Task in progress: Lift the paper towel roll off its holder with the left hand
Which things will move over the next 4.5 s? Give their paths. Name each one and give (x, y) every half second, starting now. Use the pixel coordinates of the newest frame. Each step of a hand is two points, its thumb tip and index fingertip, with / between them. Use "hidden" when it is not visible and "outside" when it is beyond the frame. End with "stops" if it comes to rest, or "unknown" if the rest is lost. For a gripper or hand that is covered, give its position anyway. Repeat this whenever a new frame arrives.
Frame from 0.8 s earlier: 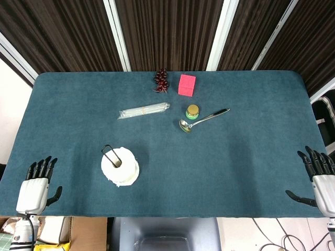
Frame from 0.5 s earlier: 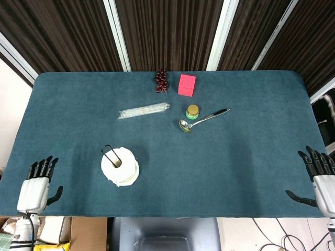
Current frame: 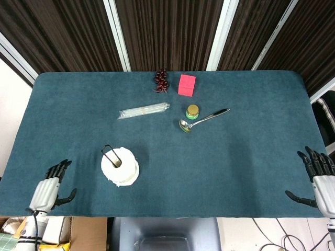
white paper towel roll: (120, 167) (121, 166) (124, 166) (126, 166) (119, 158) (104, 141) (75, 138) (67, 148) (74, 159) (72, 163)
black wire paper towel holder: (121, 166) (122, 165) (124, 165) (127, 165) (127, 163) (124, 159) stops
left robot hand: (76, 189)/(71, 161) (102, 183)/(98, 154) (117, 180)/(114, 151) (120, 178)/(117, 152) (111, 171)/(111, 145) (96, 159)/(97, 130) (69, 158)/(66, 128) (62, 164)/(57, 138) (71, 171)/(63, 148) (68, 175)/(57, 150)

